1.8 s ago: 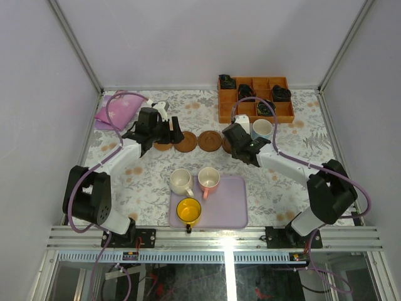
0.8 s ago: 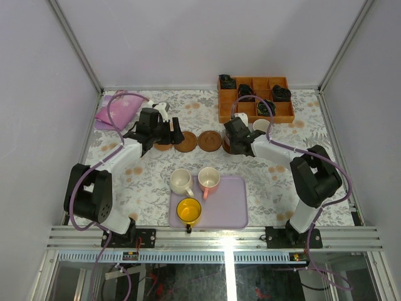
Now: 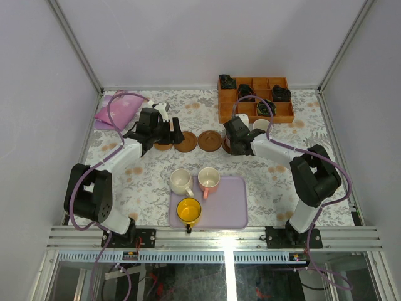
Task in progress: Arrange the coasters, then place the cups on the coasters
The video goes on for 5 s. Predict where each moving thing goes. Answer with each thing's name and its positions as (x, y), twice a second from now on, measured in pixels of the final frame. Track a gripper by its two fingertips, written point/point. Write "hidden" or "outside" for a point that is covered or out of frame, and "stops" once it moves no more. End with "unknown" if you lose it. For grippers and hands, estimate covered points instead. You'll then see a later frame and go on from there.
robot's left gripper: (169, 138)/(184, 137) (169, 137)/(184, 137) (168, 137)/(184, 138) (163, 136)/(181, 136) (170, 158)/(188, 157) (168, 175)/(188, 172) (169, 189)/(188, 185) (168, 191)/(189, 188) (171, 188)/(192, 186) (172, 187)/(193, 186) (171, 182)/(193, 183)
robot's right gripper: (236, 151)/(239, 151) (235, 152)/(238, 152) (230, 148)/(241, 148) (227, 144)/(248, 144) (230, 137)/(251, 137) (229, 134)/(250, 133) (227, 132)/(249, 132) (226, 133)/(248, 132) stops

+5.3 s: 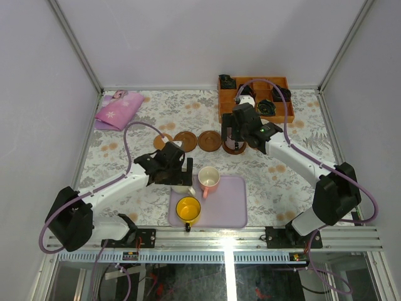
white mug: (182, 181) (180, 182) (180, 182) (180, 181) (180, 181) (180, 178) (180, 155) (202, 134) (209, 132) stops
robot's left gripper: (169, 182)/(191, 183) (166, 188)/(188, 188) (163, 198)/(181, 197) (170, 200)/(180, 199) (177, 196)/(181, 196) (175, 187)/(178, 187) (175, 166)/(179, 166) (196, 142)/(199, 143) (203, 138)/(206, 139) (204, 139)/(207, 140) (203, 143)/(206, 143)
robot's right gripper: (224, 134)/(245, 133) (223, 134)/(244, 133) (221, 135)/(242, 134) (221, 135)/(242, 134) (221, 135)/(242, 134) (221, 135)/(242, 134) (221, 133)/(243, 132) (230, 124)/(252, 122) (241, 113)/(264, 114) (239, 115)/(261, 115) (237, 116)/(258, 117)

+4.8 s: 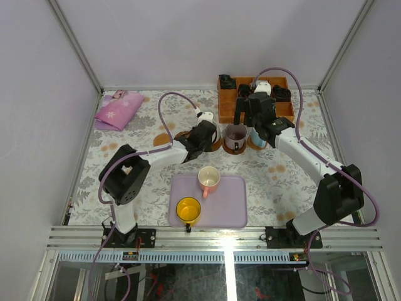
robot's left gripper: (203, 141)/(206, 142) (204, 142)/(207, 143) (205, 143)/(208, 144) (205, 144)/(207, 145) (202, 143)/(211, 144) (204, 144)/(214, 146) (205, 146)/(217, 148) (189, 143)/(211, 147) (174, 167)/(195, 174) (171, 203)/(191, 207) (171, 219)/(193, 222)
robot's right gripper: (238, 116)/(260, 116) (236, 117)/(257, 118) (234, 118)/(255, 118) (232, 118)/(254, 119) (231, 118)/(252, 119) (231, 118)/(252, 120) (231, 118)/(252, 120) (230, 119)/(251, 121) (232, 117)/(253, 118) (236, 116)/(257, 119) (237, 121)/(259, 123)

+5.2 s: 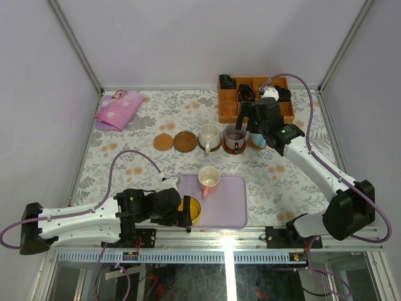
yellow mug with black handle: (188, 211) (188, 210) (185, 204) (185, 202) (180, 194) (173, 172) (168, 142) (184, 131) stops
robot's left gripper: (170, 221)/(192, 224) (172, 219)/(192, 222) (173, 215)/(180, 216) (172, 213)/(181, 214) (175, 208)/(178, 208) (171, 185)/(174, 185) (167, 151)/(170, 151) (179, 138)/(182, 138) (179, 137)/(181, 137) (180, 137)/(183, 137) (179, 141)/(182, 141)
robot's right gripper: (237, 121)/(259, 123) (237, 121)/(259, 123) (237, 120)/(258, 123) (236, 120)/(258, 123) (236, 120)/(258, 123) (236, 120)/(258, 122) (233, 115)/(254, 115) (231, 112)/(253, 111) stops

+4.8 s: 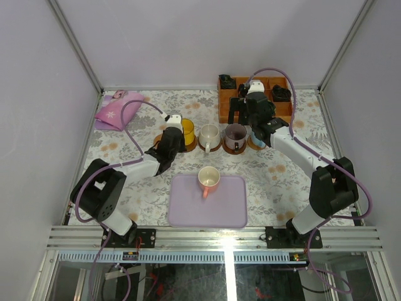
robot's left gripper: (180, 138)/(182, 138) (181, 141)/(184, 141) (181, 141)/(185, 140) (182, 142)/(184, 142) (181, 143)/(183, 143) (179, 147)/(184, 146) (171, 146)/(189, 145) (172, 153)/(193, 155) (187, 177)/(205, 186) (192, 187)/(210, 197) (194, 188)/(211, 198)
robot's right gripper: (230, 114)/(251, 113) (230, 114)/(250, 113) (229, 113)/(250, 114) (228, 114)/(249, 115) (228, 114)/(249, 115) (227, 115)/(248, 116) (227, 116)/(248, 117) (229, 118)/(249, 119) (231, 119)/(252, 121) (234, 121)/(255, 123) (234, 123)/(255, 124)

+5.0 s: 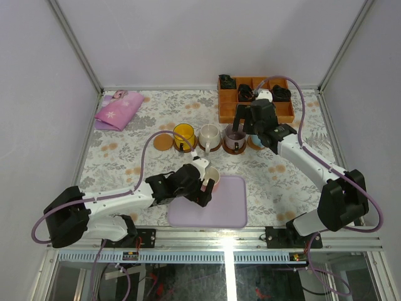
pink mug: (209, 180) (207, 180) (204, 178) (180, 149) (146, 133) (154, 134) (158, 134) (160, 133) (160, 134) stops
robot's left gripper: (194, 188)/(211, 198) (202, 190)/(206, 193) (198, 188)/(199, 189) (176, 163)/(178, 164) (146, 147)/(149, 146) (154, 146)/(156, 145) (157, 143)/(159, 143) (159, 142)/(161, 142) (159, 144)/(161, 144) (158, 146)/(160, 146) (158, 147)/(160, 147)
robot's right gripper: (234, 123)/(255, 125) (235, 126)/(255, 127) (237, 130)/(258, 131) (235, 143)/(257, 142) (232, 128)/(254, 127) (231, 116)/(254, 114) (232, 115)/(255, 114) (230, 116)/(252, 115) (230, 116)/(252, 115) (228, 117)/(250, 116) (227, 118)/(249, 118)

